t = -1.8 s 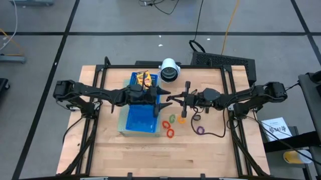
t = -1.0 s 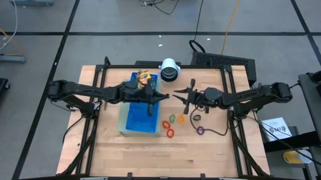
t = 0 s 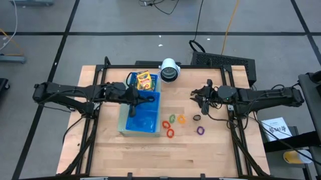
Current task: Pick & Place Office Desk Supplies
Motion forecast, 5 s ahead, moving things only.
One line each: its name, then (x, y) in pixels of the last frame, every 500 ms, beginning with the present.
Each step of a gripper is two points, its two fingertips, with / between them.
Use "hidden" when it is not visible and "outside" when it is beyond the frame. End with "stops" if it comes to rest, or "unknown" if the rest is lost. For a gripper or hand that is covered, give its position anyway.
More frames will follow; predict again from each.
black hair tie: hidden hidden hidden (202, 105) (202, 105) (202, 105) (201, 103) (195, 96) (189, 93) (181, 95) (171, 98)
robot's left gripper: (148, 101)/(148, 101) (148, 96)/(149, 103) (139, 90)/(140, 100) (134, 84)/(136, 93) (134, 84)/(136, 92) (134, 84)/(136, 92) (134, 84)/(136, 92) (134, 83)/(136, 91) (142, 85)/(143, 93) (154, 91)/(155, 101) (168, 95)/(169, 106)
robot's right gripper: (191, 98)/(192, 92) (191, 98)/(192, 93) (197, 100)/(199, 95) (208, 108)/(210, 104) (210, 107)/(212, 105) (214, 109)/(216, 107) (210, 106)/(210, 106) (194, 96)/(194, 96) (187, 95)/(187, 95) (179, 97)/(179, 96) (169, 101)/(169, 101)

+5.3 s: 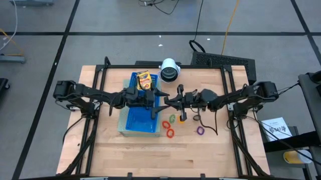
black hair tie: (166, 100) (166, 102) (166, 102) (167, 104) (168, 105) (168, 104) (167, 103) (167, 103) (168, 105) (160, 105) (153, 104)
robot's left gripper: (170, 95)/(170, 106) (170, 99)/(170, 105) (170, 100)/(170, 106) (170, 99)/(170, 105) (170, 100)/(170, 106) (170, 101)/(170, 107) (170, 99)/(170, 108) (170, 100)/(170, 107) (170, 104)/(170, 105) (156, 101)/(156, 102) (146, 100)/(147, 103)
robot's right gripper: (165, 102)/(165, 102) (165, 105)/(165, 104) (166, 106)/(166, 106) (167, 108)/(167, 108) (167, 108)/(167, 108) (167, 106)/(167, 106) (167, 105)/(167, 105) (166, 105)/(166, 105) (169, 110)/(168, 106) (182, 105)/(182, 98) (182, 105)/(182, 99)

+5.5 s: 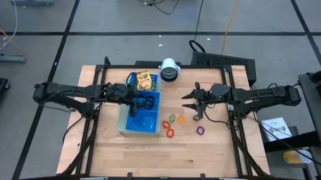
black hair tie: (146, 104) (153, 107) (153, 107) (153, 107) (153, 107) (153, 107) (153, 107) (153, 107) hidden hidden hidden
black hair tie: (197, 118) (197, 118) (196, 117) (195, 116) (194, 115) (192, 113) (189, 111) (187, 109) (183, 108) (180, 110) (178, 110)
robot's left gripper: (145, 97)/(147, 104) (137, 89)/(138, 98) (138, 90)/(140, 99) (139, 88)/(141, 97) (139, 88)/(141, 97) (139, 88)/(141, 97) (139, 88)/(141, 97) (151, 90)/(152, 99) (169, 95)/(169, 105) (180, 97)/(180, 107) (180, 101)/(179, 108)
robot's right gripper: (182, 105)/(182, 99) (185, 103)/(186, 98) (192, 120)/(193, 115) (194, 117)/(195, 113) (194, 117)/(195, 113) (196, 120)/(196, 117) (196, 119)/(196, 116) (186, 111)/(186, 111) (187, 109)/(187, 109) (179, 115)/(179, 115) (177, 113)/(177, 113)

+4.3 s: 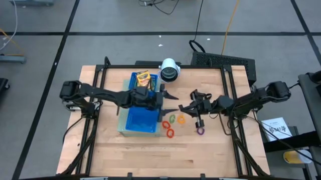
black hair tie: (181, 108) (179, 111) (176, 109) (167, 105) (152, 100) (149, 102) stops
robot's left gripper: (179, 99)/(178, 109) (179, 97)/(179, 107) (179, 105)/(179, 106) (170, 102)/(170, 102) (151, 96)/(151, 96) (149, 93)/(150, 95) (147, 95)/(149, 104) (137, 89)/(139, 100) (134, 89)/(134, 101) (135, 83)/(137, 94) (138, 85)/(141, 95)
robot's right gripper: (181, 110)/(181, 110) (178, 114)/(178, 114) (177, 113)/(177, 112) (181, 108)/(181, 101) (188, 105)/(188, 99) (188, 105)/(188, 99) (188, 105)/(188, 99) (188, 105)/(188, 100) (194, 101)/(196, 97) (200, 106)/(203, 103) (201, 107)/(203, 104)

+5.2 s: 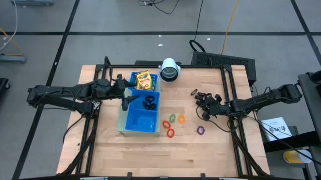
black hair tie: (199, 102) (193, 102) (189, 103) (187, 104) (183, 105) (176, 107) (174, 107) (174, 108) (165, 106) (152, 104) (144, 104)
robot's left gripper: (138, 85)/(141, 95) (138, 85)/(141, 95) (139, 84)/(142, 93) (152, 86)/(154, 97) (167, 94)/(166, 106) (177, 104)/(175, 115) (178, 103)/(177, 115) (178, 106)/(177, 113) (177, 106)/(177, 108) (157, 100)/(157, 101) (145, 101)/(145, 101)
robot's right gripper: (201, 106)/(202, 105) (197, 105)/(197, 104) (190, 103)/(190, 103) (189, 102)/(189, 102) (183, 102)/(183, 102) (177, 103)/(177, 103) (175, 104)/(175, 104) (175, 104)/(175, 104) (175, 104)/(175, 103) (184, 103)/(184, 101) (189, 103)/(189, 100)

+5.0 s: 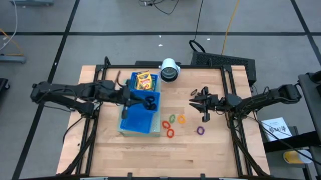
robot's left gripper: (145, 101)/(145, 101) (144, 97)/(144, 98) (147, 96)/(147, 99) (146, 90)/(146, 99) (140, 90)/(141, 100) (138, 83)/(140, 93) (142, 87)/(144, 97) stops
robot's right gripper: (189, 103)/(189, 100) (189, 103)/(189, 101) (189, 104)/(189, 101) (189, 104)/(189, 101) (189, 104)/(189, 101) (187, 101)/(188, 99) (196, 108)/(201, 105) (202, 109)/(207, 107) (201, 108)/(205, 107) (201, 106)/(204, 106) (193, 105)/(193, 104)

